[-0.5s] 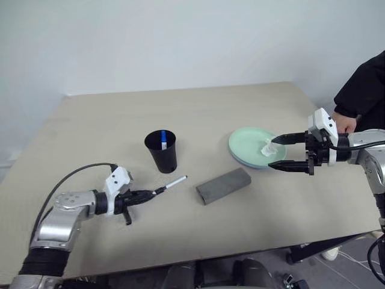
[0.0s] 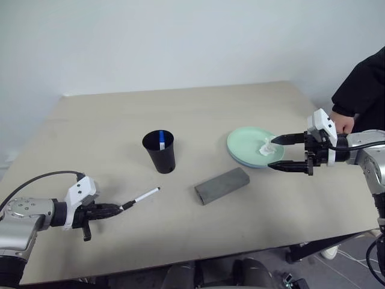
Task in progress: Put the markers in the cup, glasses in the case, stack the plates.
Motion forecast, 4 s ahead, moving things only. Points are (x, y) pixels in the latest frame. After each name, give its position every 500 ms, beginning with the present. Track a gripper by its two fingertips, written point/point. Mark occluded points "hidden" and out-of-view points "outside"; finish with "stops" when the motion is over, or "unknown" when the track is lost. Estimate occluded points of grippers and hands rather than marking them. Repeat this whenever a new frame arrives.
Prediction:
white marker with black cap: (140, 198) (139, 198) (138, 199) (138, 199) (150, 177) (160, 131) (163, 122) hidden hidden
left gripper: (120, 207)/(122, 210) (130, 199)/(133, 206) (141, 192)/(145, 202) (147, 189)/(150, 197) (159, 168)/(160, 172) (165, 121)/(168, 124) (166, 112)/(170, 114) (159, 118)/(169, 124) (144, 104)/(164, 114)
right gripper: (271, 141)/(267, 165) (270, 141)/(266, 165) (268, 141)/(265, 165) (267, 141)/(264, 165) (266, 141)/(263, 165) (265, 139)/(262, 163) (265, 138)/(262, 161) (266, 137)/(262, 161) (265, 132)/(260, 157)

